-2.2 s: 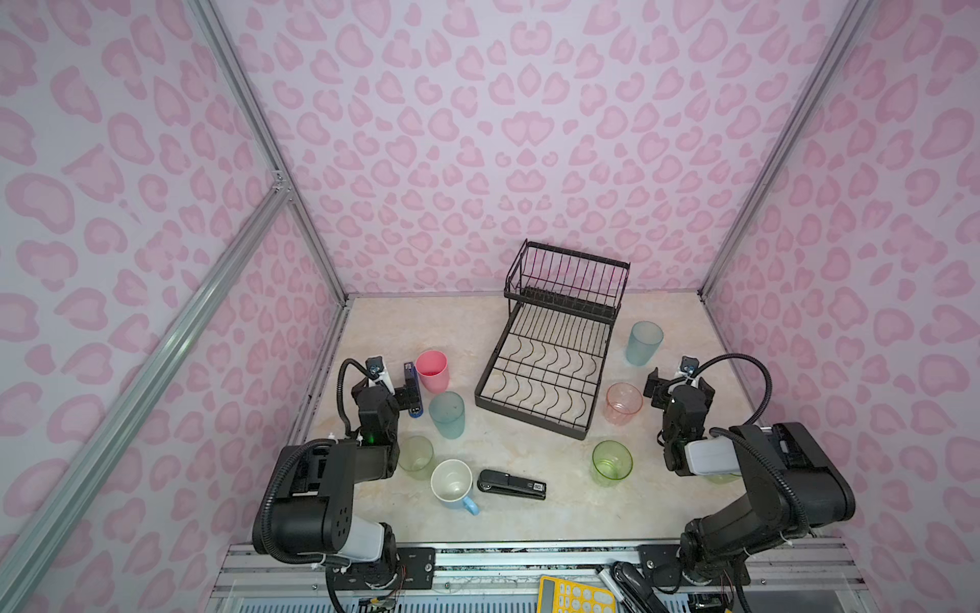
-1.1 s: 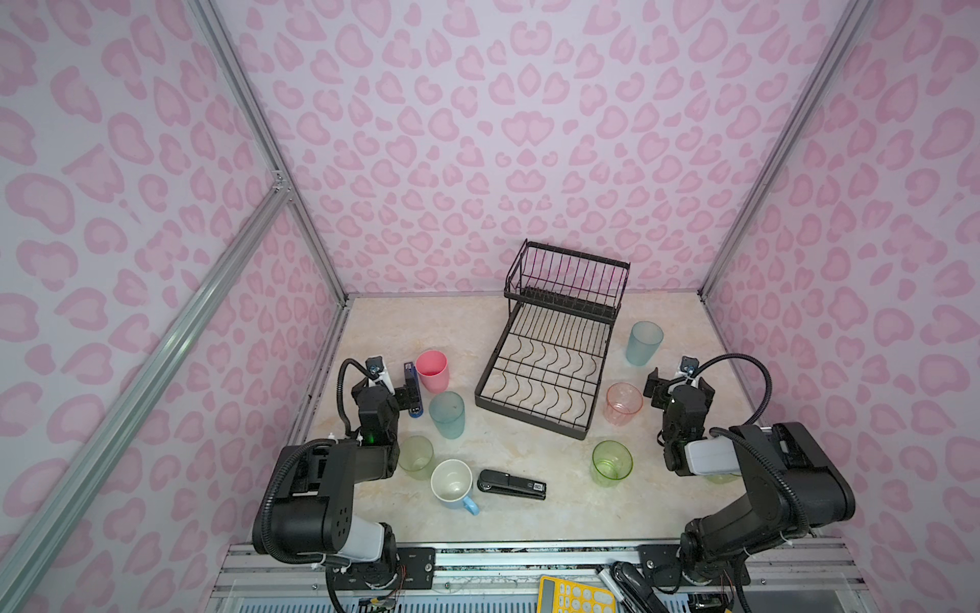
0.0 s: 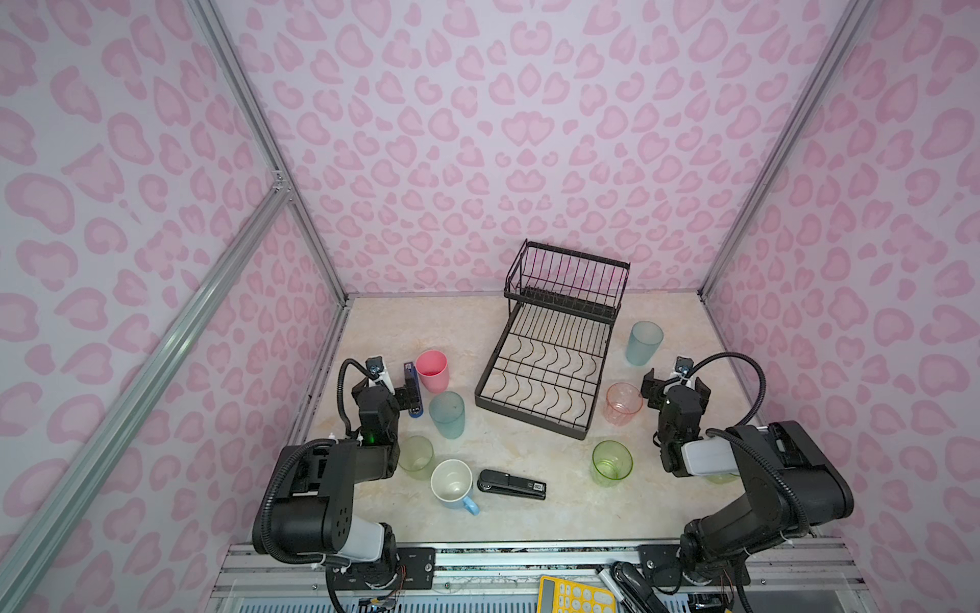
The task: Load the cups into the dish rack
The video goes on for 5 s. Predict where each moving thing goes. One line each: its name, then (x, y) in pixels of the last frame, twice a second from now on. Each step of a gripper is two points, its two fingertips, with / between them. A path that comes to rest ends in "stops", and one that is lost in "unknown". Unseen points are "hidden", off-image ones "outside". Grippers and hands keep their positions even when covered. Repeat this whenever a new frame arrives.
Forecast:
opaque pink cup: (433, 371) (433, 371) (433, 371) (433, 371) (433, 371) (433, 371) (433, 371) (436, 373) (438, 353) (446, 321) (466, 287)
robot's left gripper: (371, 377)/(408, 371) (364, 366)/(402, 357) (349, 352)/(385, 335) (362, 360)/(394, 341) (387, 374)/(416, 359) (405, 378)/(428, 368) (411, 378)/(425, 371) (417, 376)/(422, 373) (419, 358)/(421, 357) (425, 327)/(426, 327) (445, 288)/(446, 287)
robot's right gripper: (654, 371)/(695, 380) (655, 371)/(697, 380) (655, 372)/(697, 381) (673, 343)/(716, 358) (663, 343)/(702, 357) (644, 353)/(669, 361) (625, 356)/(648, 362) (617, 352)/(640, 356) (616, 347)/(641, 350) (596, 330)/(623, 334) (550, 274)/(568, 285)

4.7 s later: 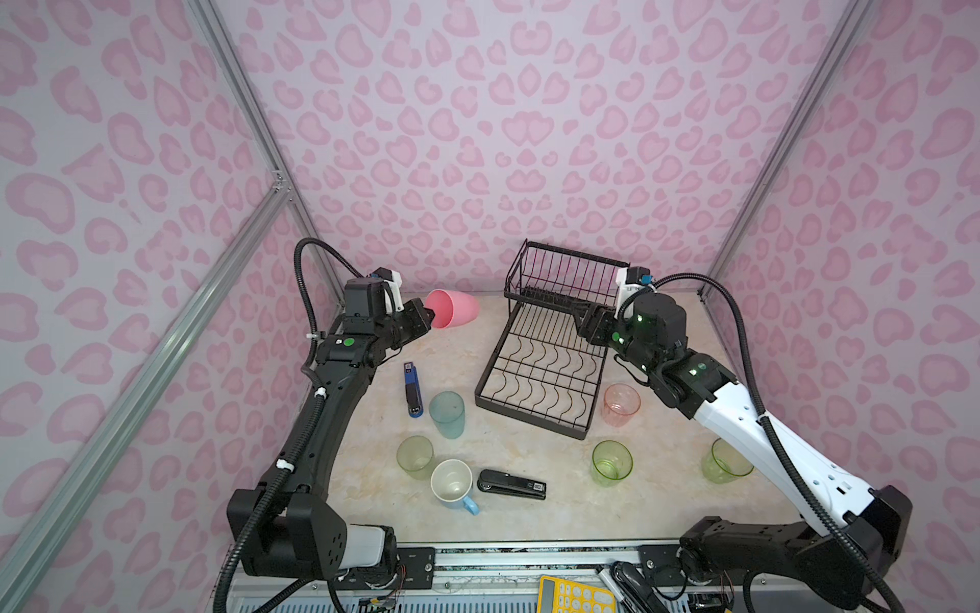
opaque pink cup: (450, 308) (476, 276) (498, 276) (506, 273) (511, 271) (514, 272) (517, 273) (537, 263) (552, 275) (541, 317) (524, 347)
robot's left gripper: (433, 314)/(434, 313) (457, 282)/(458, 281) (482, 281)/(483, 280) (492, 280)/(492, 280) (495, 277)/(496, 276) (497, 277)/(497, 277) (498, 279)/(500, 278) (486, 282)/(499, 276) (455, 308)/(484, 300) (430, 344)/(464, 335) (419, 362)/(452, 350)
robot's right gripper: (573, 306)/(596, 311) (546, 263)/(559, 277) (538, 252)/(541, 274) (528, 249)/(530, 273) (521, 249)/(525, 275) (520, 247)/(524, 274) (521, 250)/(524, 268) (545, 235)/(556, 250) (562, 239)/(586, 245) (526, 306)/(552, 300) (510, 347)/(533, 338)

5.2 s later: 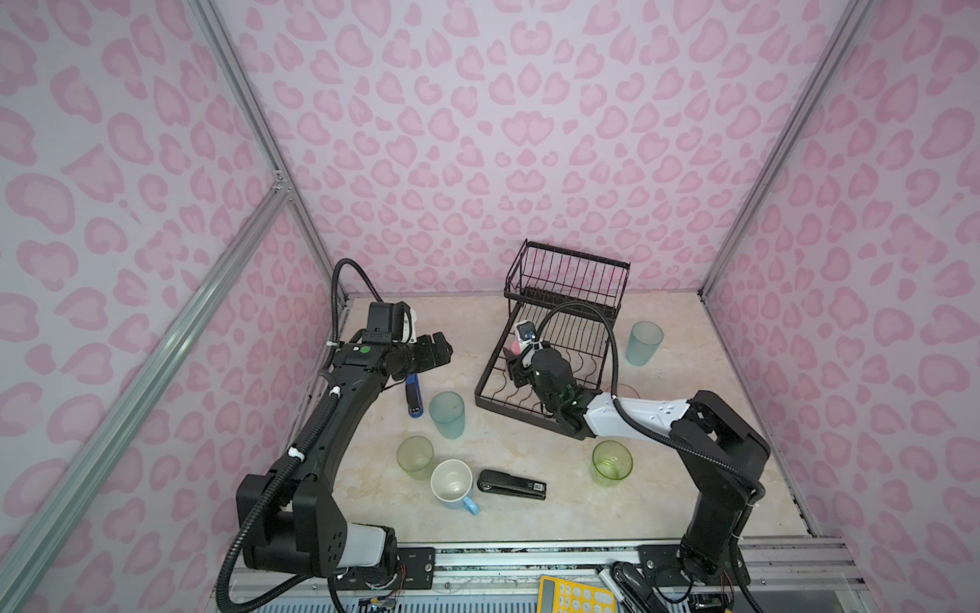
robot's left gripper: (418, 362)/(451, 350) (419, 361)/(451, 349) (421, 362)/(453, 350) (421, 362)/(453, 350) (420, 362)/(453, 350) (417, 361)/(450, 349) (400, 370)/(435, 356) (396, 379)/(430, 365) (405, 397)/(434, 389) (420, 415)/(442, 412) (425, 411)/(440, 409)
robot's right gripper: (507, 348)/(529, 339) (508, 338)/(530, 331) (510, 335)/(532, 329) (508, 327)/(531, 322) (504, 327)/(536, 321) (505, 338)/(539, 329) (503, 354)/(537, 341) (515, 368)/(547, 355) (524, 376)/(553, 366) (526, 379)/(554, 371) (528, 384)/(555, 376)

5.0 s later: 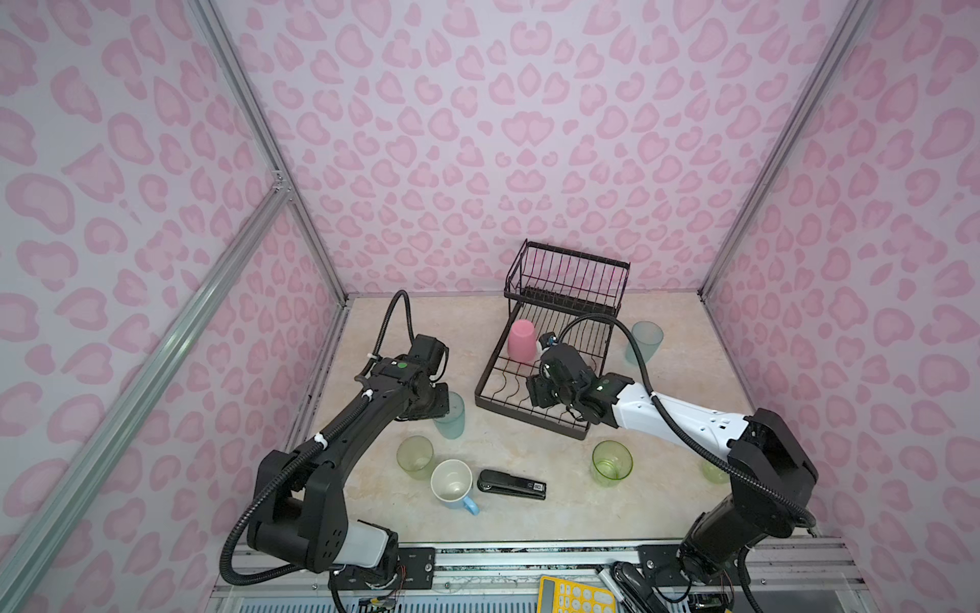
translucent teal cup: (447, 414) (449, 414) (452, 406) (454, 389) (457, 368) (466, 351) (479, 341) (493, 335) (503, 334) (508, 333) (516, 331)
robot's left gripper: (425, 411)/(440, 409) (431, 409)/(437, 408) (433, 406)/(436, 406) (435, 392)/(437, 391) (434, 367)/(437, 366) (443, 354)/(446, 354) (457, 342)/(459, 341) (472, 336)/(474, 336) (484, 334)/(485, 334) (490, 331)/(492, 332) (483, 329)/(496, 330)
robot's right gripper: (528, 384)/(555, 376) (529, 384)/(556, 378) (526, 385)/(553, 380) (523, 380)/(550, 375) (505, 357)/(531, 356) (503, 327)/(522, 341) (498, 318)/(510, 343) (512, 308)/(520, 336) (513, 303)/(520, 332) (515, 306)/(520, 331) (522, 304)/(530, 325)

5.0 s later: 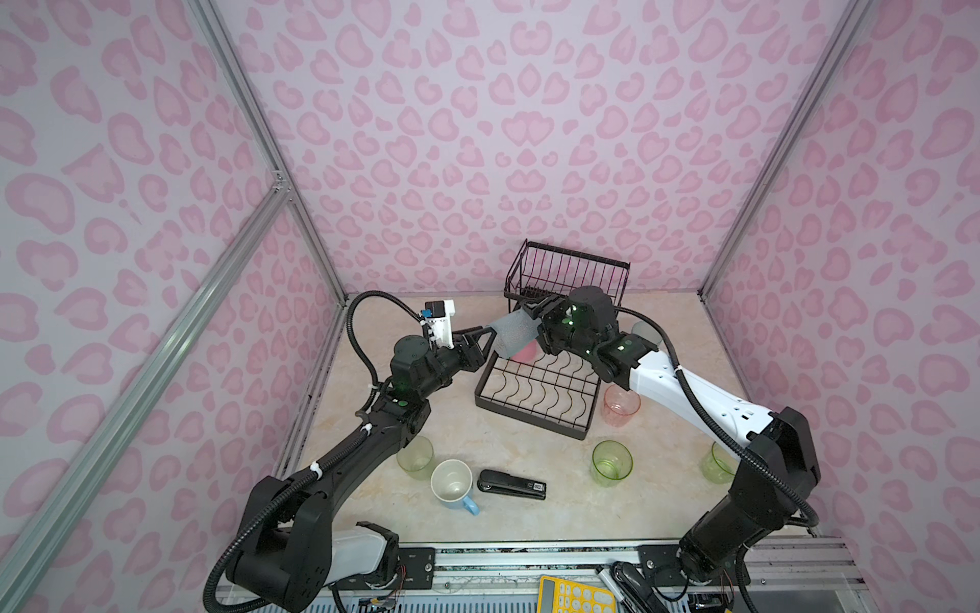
translucent teal cup: (516, 331) (523, 335) (528, 352) (541, 361) (549, 359) (557, 352) (561, 345) stops
robot's left gripper: (483, 329)/(496, 330) (467, 335)/(492, 331) (439, 353)/(471, 342) (432, 360)/(464, 348) (423, 362)/(457, 352) (422, 368)/(456, 359) stops
robot's right gripper: (522, 304)/(530, 325) (531, 305)/(543, 321) (531, 322)/(553, 328) (529, 347)/(554, 344) (535, 344)/(560, 340) (545, 338)/(569, 337) (546, 333)/(570, 333) (551, 328)/(575, 329) stops

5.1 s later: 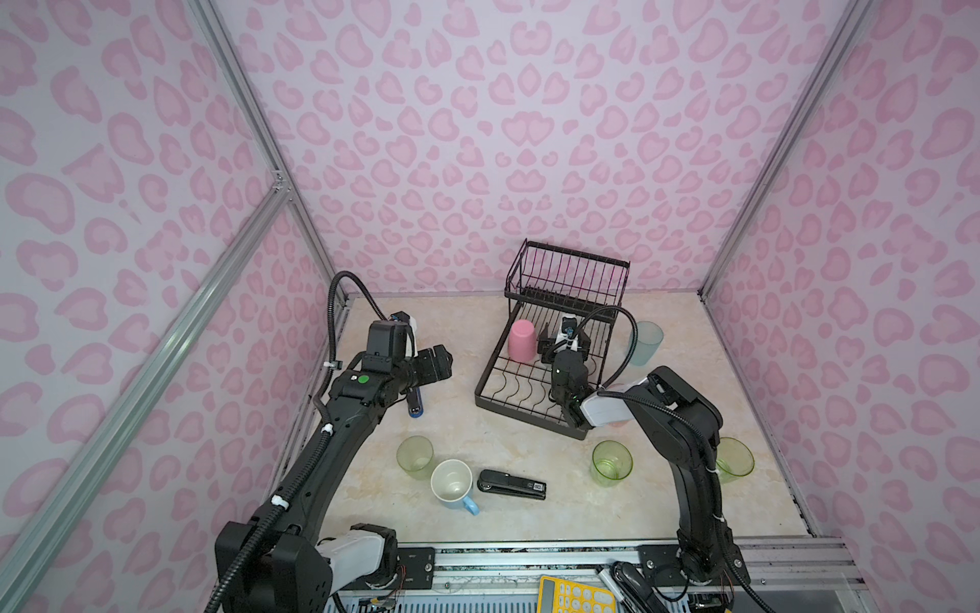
robot's left gripper: (417, 367)/(451, 358) (417, 367)/(451, 358) (417, 368)/(451, 359) (418, 369)/(452, 359) (418, 369)/(452, 359) (419, 369)/(452, 360) (419, 369)/(452, 360) (419, 369)/(452, 360) (419, 369)/(452, 360) (430, 372)/(459, 364) (450, 371)/(473, 365)
robot's right gripper: (547, 324)/(577, 326) (541, 331)/(573, 331) (549, 337)/(582, 335) (556, 354)/(588, 355) (559, 347)/(590, 352) (567, 342)/(598, 349) (555, 346)/(585, 351) (539, 347)/(568, 348) (527, 357)/(555, 354) (558, 364)/(588, 362) (608, 380)/(638, 384)

